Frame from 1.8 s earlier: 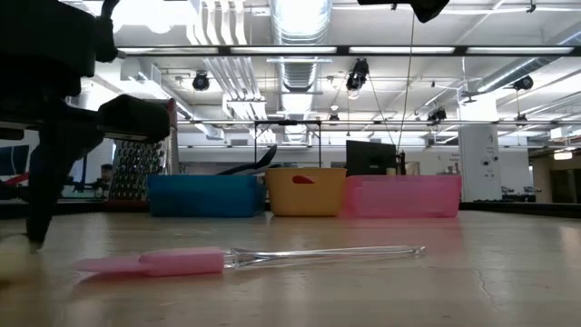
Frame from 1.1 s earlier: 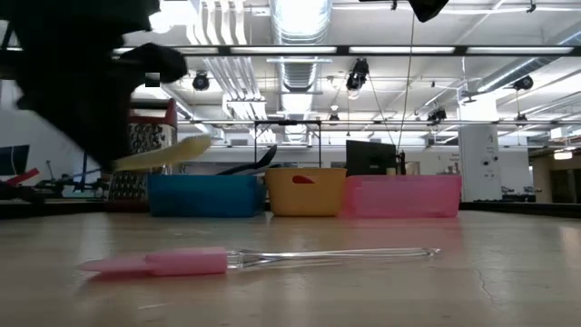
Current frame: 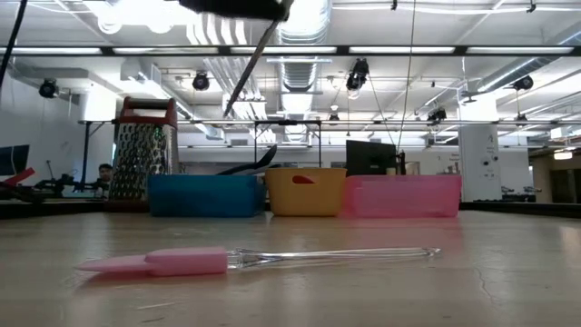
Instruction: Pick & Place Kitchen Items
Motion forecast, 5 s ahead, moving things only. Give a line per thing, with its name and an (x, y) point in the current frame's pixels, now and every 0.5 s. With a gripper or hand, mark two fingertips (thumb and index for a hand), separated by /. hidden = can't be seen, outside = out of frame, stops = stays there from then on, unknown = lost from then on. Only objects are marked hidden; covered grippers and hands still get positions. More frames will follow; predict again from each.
knife with pale yellow handle: (267, 36) (255, 40) (269, 47) (270, 45) (270, 47) (311, 48) (355, 69) (399, 95) (397, 131) (387, 164) hidden
robot's left gripper: (283, 16)/(282, 15) (262, 38)/(261, 38) (271, 50)/(270, 49) (272, 46)/(271, 46) (272, 47)/(271, 46) (271, 50)/(264, 50) (236, 44)/(234, 47) (238, 55)/(240, 56) (238, 40)/(240, 38) stops
robot's right gripper: outside outside outside outside/(313, 10) (319, 13)/(319, 17) (325, 21)/(326, 25) (391, 56)/(393, 55) (426, 76)/(430, 75) (421, 121)/(425, 122) (406, 149)/(410, 150) (403, 180)/(407, 180)

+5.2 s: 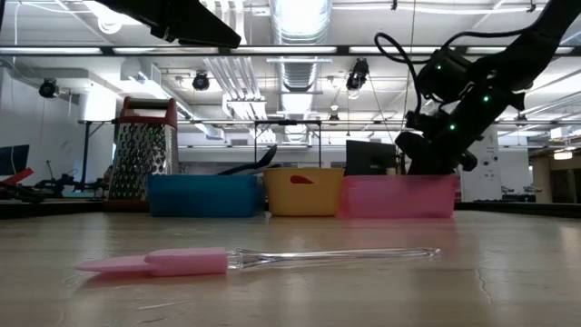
pink silicone brush with clear handle: (256, 260) (256, 260) (256, 260) (256, 260) (256, 260) (261, 259) (286, 257) (312, 255) (322, 218) (311, 129) (304, 80)
robot's left gripper: (237, 44)/(238, 42) (237, 43)/(238, 40) (238, 44)/(236, 39) (218, 77)/(207, 69) (176, 188)/(138, 194) (184, 215)/(131, 214) (194, 247)/(150, 255) (196, 316)/outside (200, 245)/(200, 245) (235, 96)/(235, 96) (244, 66)/(244, 66)
robot's right gripper: (405, 187)/(409, 187) (405, 194)/(411, 194) (399, 179)/(412, 181) (390, 125)/(399, 132) (391, 52)/(391, 63) (390, 33)/(389, 39) (391, 36)/(390, 40) (392, 33)/(390, 42) (392, 34)/(390, 41) (394, 31)/(393, 35) (382, 26)/(379, 36)

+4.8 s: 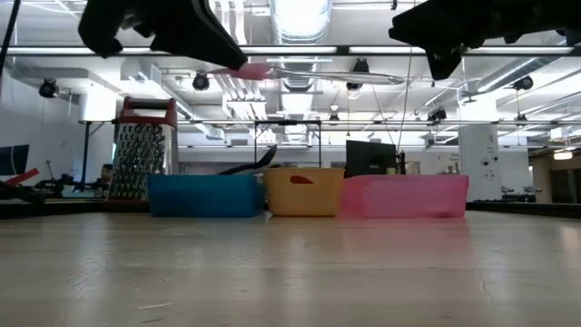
pink silicone brush with clear handle: (304, 75) (303, 87) (302, 98) (302, 106) (311, 98) (312, 120) (308, 157) (315, 176) (313, 177) stops
robot's left gripper: (242, 64)/(242, 64) (253, 84)/(253, 84) (261, 114)/(261, 114) (264, 90)/(264, 90) (285, 95)/(285, 95) (302, 125)/(302, 125) (288, 163)/(288, 163) (285, 177)/(283, 177) (290, 169)/(285, 169) (295, 44)/(290, 41) (219, 36)/(219, 36)
robot's right gripper: (392, 26)/(390, 34) (360, 16)/(357, 30) (347, 15)/(345, 27) (351, 36)/(350, 41) (363, 3)/(363, 7) (378, 18)/(382, 22) (381, 42)/(387, 46) (381, 41)/(386, 45) (382, 42)/(385, 45) (381, 40)/(383, 42) (381, 77)/(381, 77)

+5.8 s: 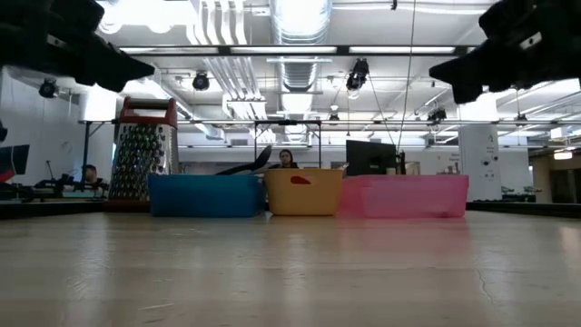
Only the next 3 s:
human hand: outside outside outside outside (302, 121)/(284, 139) (271, 207)/(267, 190) outside
robot's left gripper: (156, 83)/(155, 83) (147, 118)/(146, 117) (143, 137)/(143, 137) stops
robot's right gripper: (428, 73)/(428, 73) (437, 98)/(437, 98) (449, 142)/(449, 142) stops

